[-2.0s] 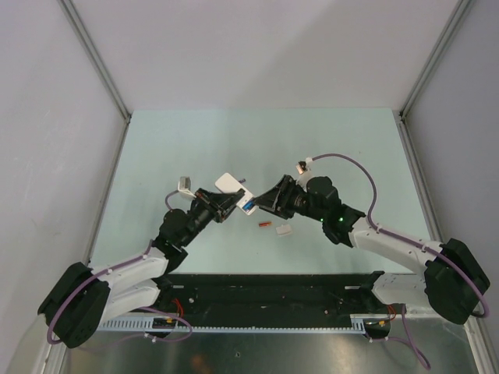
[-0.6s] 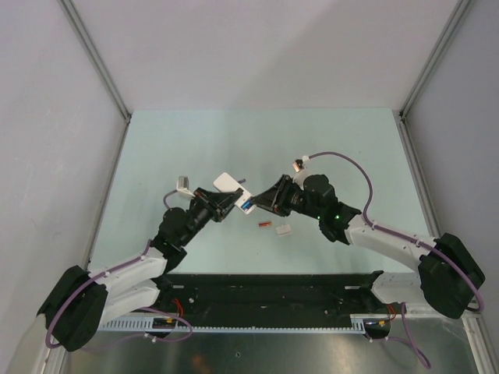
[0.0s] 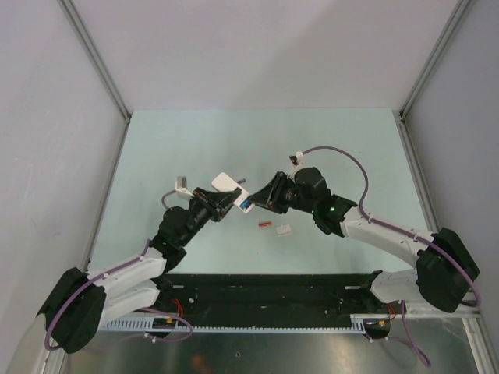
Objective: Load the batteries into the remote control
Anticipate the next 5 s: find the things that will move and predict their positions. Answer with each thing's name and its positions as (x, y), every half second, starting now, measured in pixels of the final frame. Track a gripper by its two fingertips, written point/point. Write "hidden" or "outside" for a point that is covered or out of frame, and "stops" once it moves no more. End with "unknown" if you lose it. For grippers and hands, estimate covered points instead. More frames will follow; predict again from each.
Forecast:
white remote control: (233, 192) (233, 194) (237, 197) (229, 211) (225, 210) stops
blue battery: (246, 204) (246, 206) (249, 209) (239, 224) (235, 224) stops
robot's left gripper: (239, 193)/(240, 192) (240, 195)/(240, 193) (242, 197)/(242, 196) (234, 212)/(234, 211) (230, 210)/(230, 210) stops
robot's right gripper: (250, 200)/(253, 202) (249, 202)/(257, 205) (268, 193)/(279, 196) (274, 223)/(286, 220) (280, 231)/(291, 227) (279, 231)/(289, 228) (285, 230)/(293, 227) (286, 234)/(294, 232) (286, 233)/(296, 230) (287, 236)/(298, 233) (279, 235)/(289, 240)

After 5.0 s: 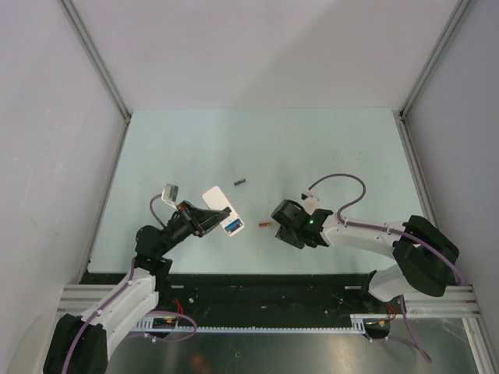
white battery cover: hidden hidden (282, 232) (297, 219) (296, 217) (296, 216) hidden hidden hidden hidden hidden
robot's right gripper: (279, 236)/(289, 240) (283, 239)/(289, 243) (284, 237)/(284, 237) (303, 220)/(303, 220) (300, 216)/(309, 217) (293, 212)/(301, 212) (291, 214)/(300, 214) stops

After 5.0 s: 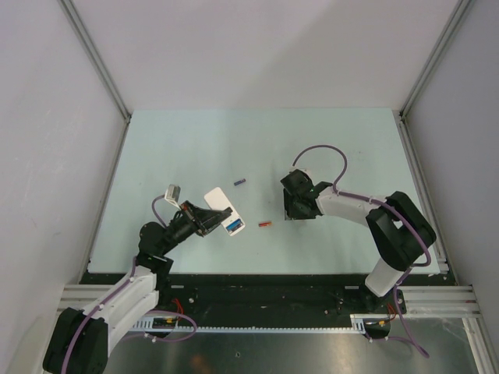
white battery cover: hidden hidden (297, 216) hidden hidden hidden (299, 219) (281, 235) (283, 235) hidden hidden
robot's right gripper: (289, 217)/(302, 216) (289, 215)/(303, 214) (290, 214)/(304, 214) (289, 215)/(303, 215) (290, 215)/(303, 215) (295, 210)/(302, 211) (300, 208)/(300, 208) (279, 228)/(279, 228) (281, 226)/(289, 226) (277, 234)/(290, 231) (283, 240)/(296, 237)

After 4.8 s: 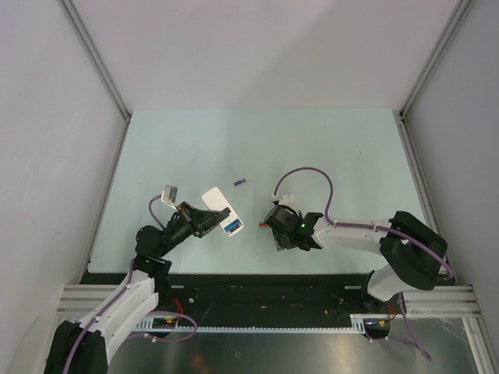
white remote control: (222, 212) (223, 212) (224, 213) (224, 213) (223, 213) (223, 213) (224, 213) (228, 216) (237, 212) (244, 206) hidden
blue battery: (232, 226) (232, 226) (234, 227) (233, 227) (232, 227) (232, 227) (233, 226) (237, 229) (245, 226) hidden hidden
robot's left gripper: (227, 212)/(227, 212) (228, 212)/(228, 212) (229, 213)/(229, 213) (228, 213)/(228, 213) (228, 213)/(228, 212) (228, 213)/(228, 212) (228, 213)/(228, 213) (231, 216)/(231, 215) (245, 211)/(246, 210) (251, 207)/(251, 206) (251, 207)/(251, 206)
robot's right gripper: (281, 242)/(294, 238) (289, 232)/(303, 229) (291, 226)/(307, 222) (280, 224)/(301, 220) (280, 223)/(298, 220) (279, 223)/(296, 220) (282, 223)/(293, 221) (280, 219)/(292, 216) (265, 219)/(277, 214) (256, 225)/(268, 219) (251, 224)/(263, 218)

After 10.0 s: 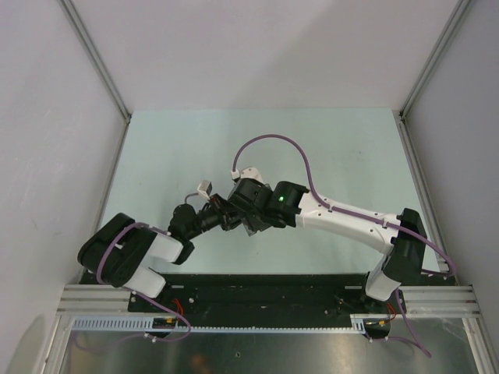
robot's left gripper: (254, 210)/(254, 209) (254, 212)/(254, 210) (255, 213)/(255, 211) (256, 215)/(256, 214) (260, 213)/(259, 211) (262, 210)/(261, 208) (262, 209)/(261, 207) (262, 208)/(261, 207) (261, 208)/(261, 206) (263, 212)/(262, 210) (266, 215)/(266, 214)
robot's right gripper: (252, 225)/(268, 217) (252, 225)/(270, 215) (248, 221)/(270, 211) (267, 209)/(288, 207) (265, 217)/(278, 220) (260, 218)/(269, 221) (259, 222)/(266, 224) (260, 224)/(264, 225) (259, 224)/(262, 225) (260, 226)/(262, 228) (263, 229)/(265, 231)

